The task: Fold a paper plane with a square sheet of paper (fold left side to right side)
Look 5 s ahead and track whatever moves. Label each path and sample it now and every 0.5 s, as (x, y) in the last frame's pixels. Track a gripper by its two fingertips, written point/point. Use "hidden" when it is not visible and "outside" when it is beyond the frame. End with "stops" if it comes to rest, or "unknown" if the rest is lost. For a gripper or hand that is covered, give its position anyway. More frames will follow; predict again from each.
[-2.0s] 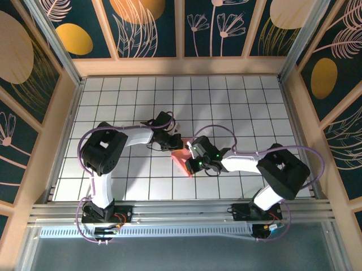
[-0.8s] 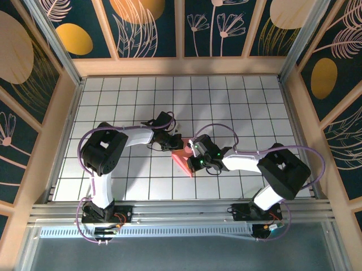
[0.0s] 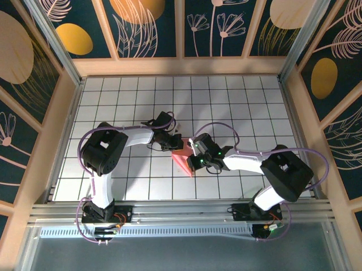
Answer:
robot's left gripper: (182, 149)/(182, 149) (182, 149)/(182, 149) (182, 149)/(182, 149) (183, 149)/(183, 149) (182, 149)/(184, 148) (174, 134)/(176, 134) (173, 152)/(174, 152) (180, 157)/(180, 156) (179, 157)/(180, 157) (177, 160)/(177, 159) (176, 160)/(177, 160)

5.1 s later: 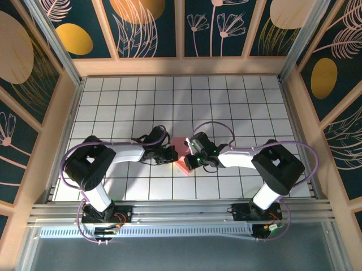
robot's left gripper: (176, 160)/(177, 160) (177, 160)/(177, 160) (177, 160)/(177, 160) (177, 160)/(177, 160) (177, 160)/(177, 160) (177, 160)/(177, 160) (177, 160)/(177, 160) (177, 160)/(177, 160) (177, 160)/(177, 160) (176, 160)/(177, 160) (177, 151)/(178, 151)
robot's right gripper: (186, 163)/(187, 163) (188, 156)/(193, 155) (188, 169)/(188, 169) (185, 171)/(185, 171) stops

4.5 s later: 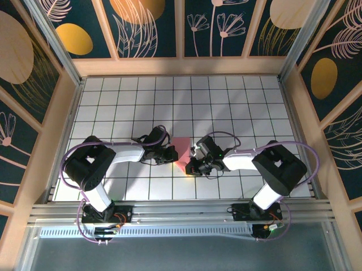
robot's left gripper: (176, 160)/(177, 160) (177, 151)/(178, 151) (177, 161)/(177, 161) (181, 163)/(181, 163) (182, 164)/(182, 164) (180, 164)/(180, 164) (180, 164)/(180, 164) (173, 157)/(173, 157) (164, 150)/(164, 150) (176, 158)/(176, 158) (178, 160)/(178, 160)

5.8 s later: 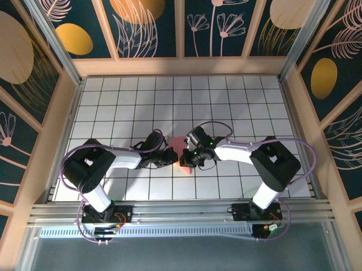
pink paper sheet: (180, 152) (180, 152) (180, 152) (180, 152) (183, 154) (184, 154) (184, 154) (186, 152) stops
robot's left gripper: (178, 160)/(178, 160) (177, 160)/(177, 160) (177, 160)/(177, 160) (177, 160)/(177, 160) (182, 162)/(182, 162) (176, 150)/(179, 149) (161, 149)/(168, 146) (160, 149)/(167, 143) (170, 149)/(176, 143) (178, 147)/(183, 143) (180, 145)/(181, 144)
robot's right gripper: (181, 166)/(181, 166) (180, 167)/(180, 167) (183, 170)/(183, 170) (191, 177)/(191, 177) (199, 157)/(202, 158) (194, 157)/(199, 158) (191, 161)/(195, 161) (193, 158)/(193, 158) (195, 156)/(196, 156) (197, 155)/(198, 155) (200, 155)/(200, 155)

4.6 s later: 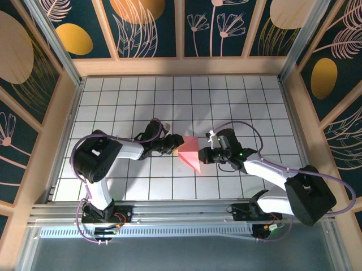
pink paper sheet: (189, 151) (187, 151) (184, 151) (182, 151) (182, 152) (182, 152) (182, 152) (182, 153) stops
robot's left gripper: (180, 146)/(184, 143) (180, 145)/(180, 145) (176, 140)/(176, 140) (176, 140)/(176, 140) (176, 141)/(176, 141) (176, 141)/(176, 141) (176, 141)/(176, 141) (174, 143)/(177, 140) (156, 134)/(161, 130) (157, 148)/(162, 144) (167, 156)/(172, 153)
robot's right gripper: (198, 156)/(198, 156) (200, 155)/(200, 155) (201, 148)/(208, 148) (186, 165)/(196, 162) (186, 167)/(193, 164) (187, 166)/(192, 164) (188, 166)/(192, 164) (190, 166)/(190, 166) (189, 168)/(190, 168) stops

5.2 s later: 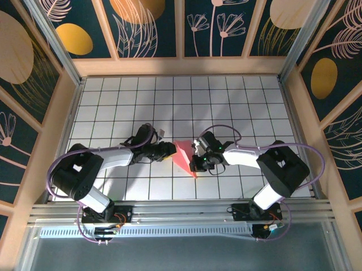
robot's left gripper: (172, 155)/(177, 152) (179, 154)/(184, 151) stops
robot's right gripper: (191, 170)/(191, 170) (191, 170)/(191, 170) (191, 169)/(191, 169) (190, 169)/(191, 169) (188, 164)/(192, 164) (189, 158)/(193, 159) (188, 158)/(191, 159) (187, 158)/(189, 158) (190, 159)/(190, 159) stops

